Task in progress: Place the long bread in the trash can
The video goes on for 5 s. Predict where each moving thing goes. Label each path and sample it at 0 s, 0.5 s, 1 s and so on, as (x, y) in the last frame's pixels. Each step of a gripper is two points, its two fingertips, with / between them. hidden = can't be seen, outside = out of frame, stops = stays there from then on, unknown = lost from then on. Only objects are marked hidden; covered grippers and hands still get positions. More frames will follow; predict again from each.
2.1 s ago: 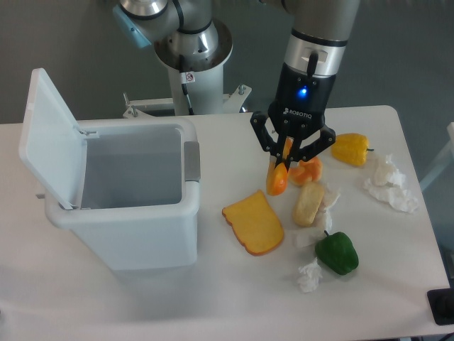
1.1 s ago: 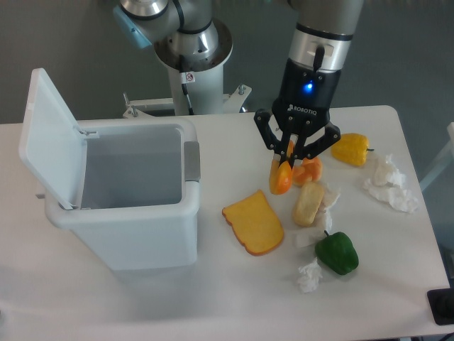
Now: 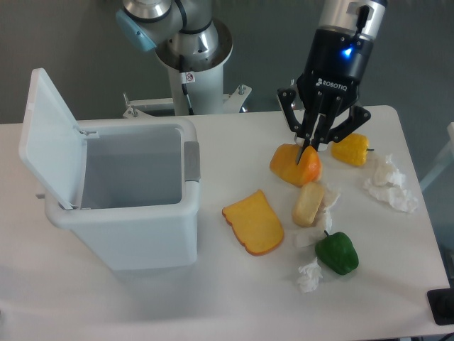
long orange bread loaf: (295, 165) (294, 163) (289, 161) (280, 151) (259, 126) (239, 109) (221, 98) (203, 94) (180, 106) (160, 121) (142, 132)
gripper: (307, 165)/(300, 163) (311, 163)/(298, 159) (306, 161)/(292, 157) (297, 150)/(282, 146) (271, 122)/(256, 117) (252, 96)/(236, 90) (233, 84)/(217, 75) (217, 80)/(200, 71) (189, 99)/(173, 89) (166, 115)/(151, 104) (146, 127)/(132, 116)

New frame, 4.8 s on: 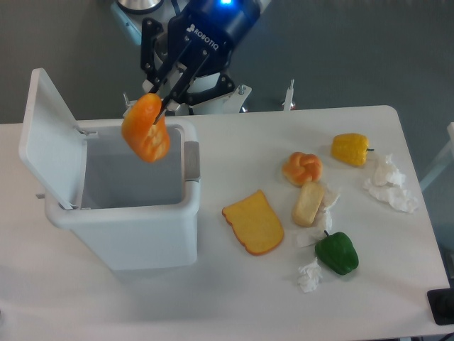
long orange bread loaf: (146, 129) (135, 137) (127, 145) (130, 154) (133, 162) (135, 168) (135, 203) (122, 195) (116, 190) stops
gripper: (152, 124)/(138, 113) (137, 135)/(123, 124) (129, 144)/(116, 133) (133, 153)/(120, 142) (138, 165)/(126, 154) (141, 171)/(127, 160) (147, 176)/(124, 157) (154, 179)/(122, 151) (182, 176)/(134, 138) (237, 154)/(183, 122) (280, 143)/(224, 125)

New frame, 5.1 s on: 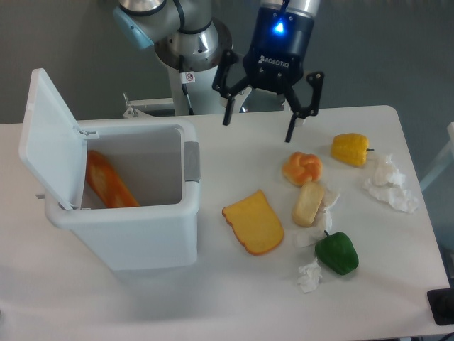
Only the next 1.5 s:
gripper: (285, 140)/(229, 124) (315, 124)/(260, 117) (331, 117)/(280, 109) (334, 91)/(291, 81)

